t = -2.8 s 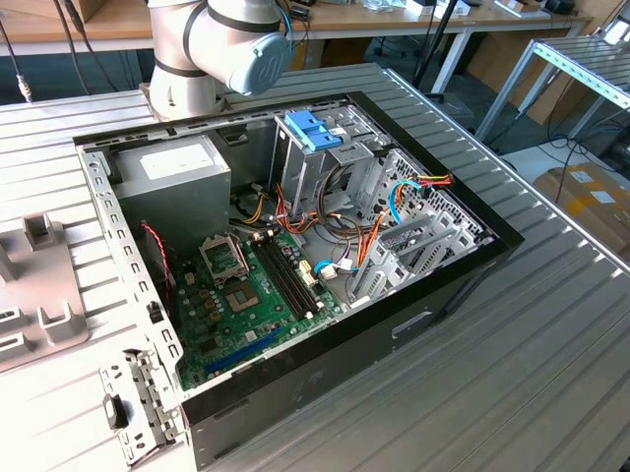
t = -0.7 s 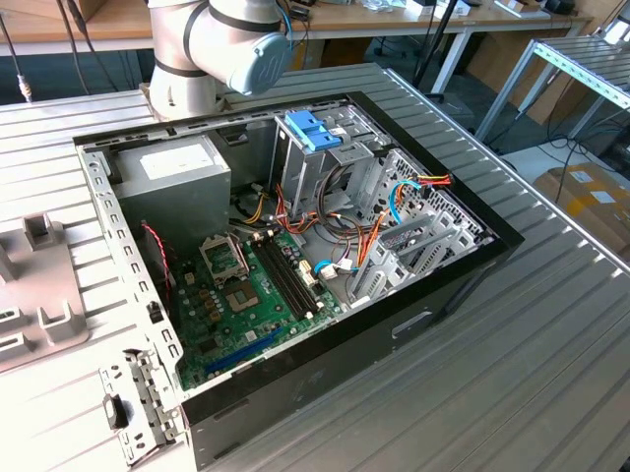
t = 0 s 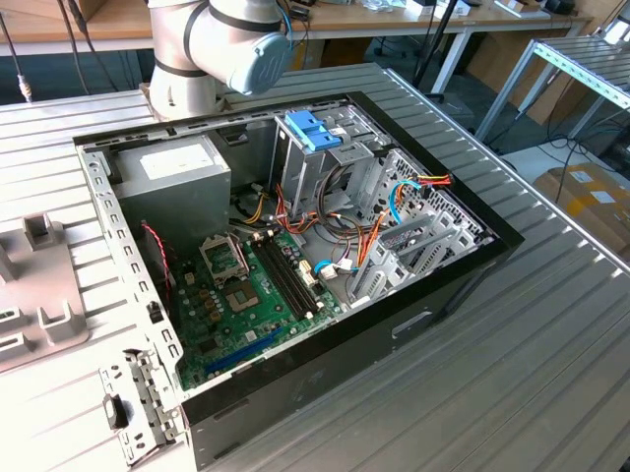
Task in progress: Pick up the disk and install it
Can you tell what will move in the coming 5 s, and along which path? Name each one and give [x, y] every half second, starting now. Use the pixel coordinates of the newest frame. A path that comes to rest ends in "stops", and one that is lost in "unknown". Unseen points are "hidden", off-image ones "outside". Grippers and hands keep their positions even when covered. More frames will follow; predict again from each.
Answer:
hard disk in blue caddy: hidden hidden hidden hidden hidden [2, 78] [3, 75] [4, 71] [5, 66] [6, 62] [8, 58]

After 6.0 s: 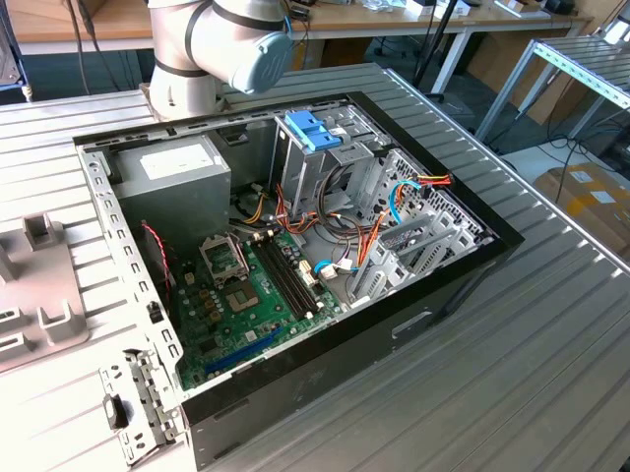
hard disk in blue caddy: [10, 52] [11, 51] [13, 49] [15, 48] [16, 47] [18, 46] [20, 46] [22, 45] [24, 44] stops

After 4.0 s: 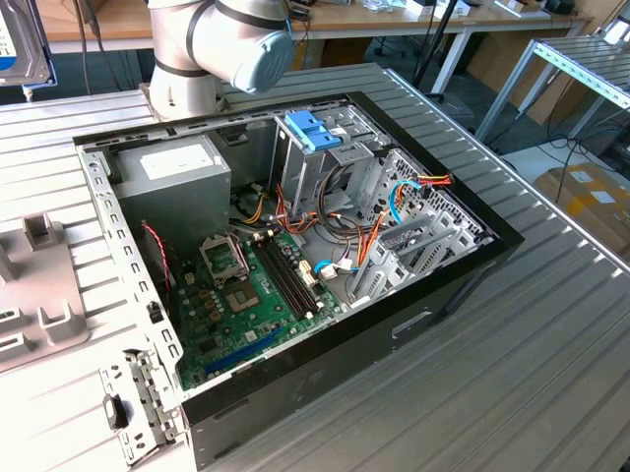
hard disk in blue caddy: [24, 44] [25, 44] [27, 44] [30, 44] [32, 43] [35, 43] [38, 43] [41, 43] [43, 43] [46, 43] [48, 43]

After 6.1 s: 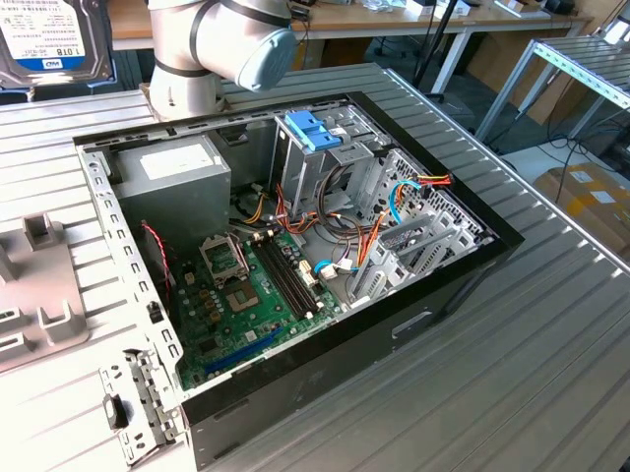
hard disk in blue caddy: [54, 42] [57, 42] [59, 42] [62, 41] [66, 41] [71, 41] [76, 41] [81, 41] [86, 41] [91, 40] [97, 40]

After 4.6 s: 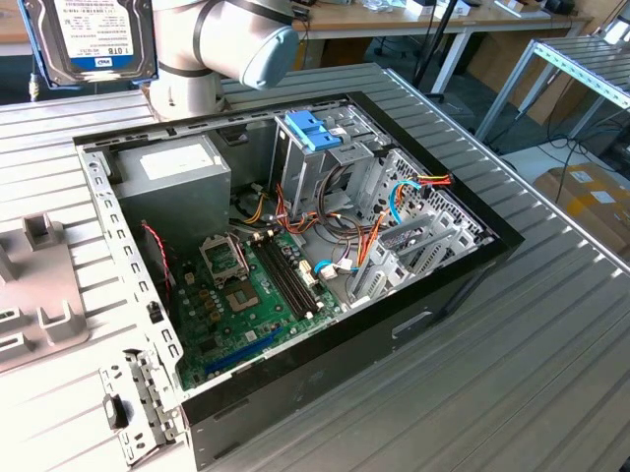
hard disk in blue caddy: [92, 40] [98, 40] [105, 40] [112, 40] [118, 40] [123, 40] [129, 39] [134, 39] [140, 39] [145, 39] [151, 38]

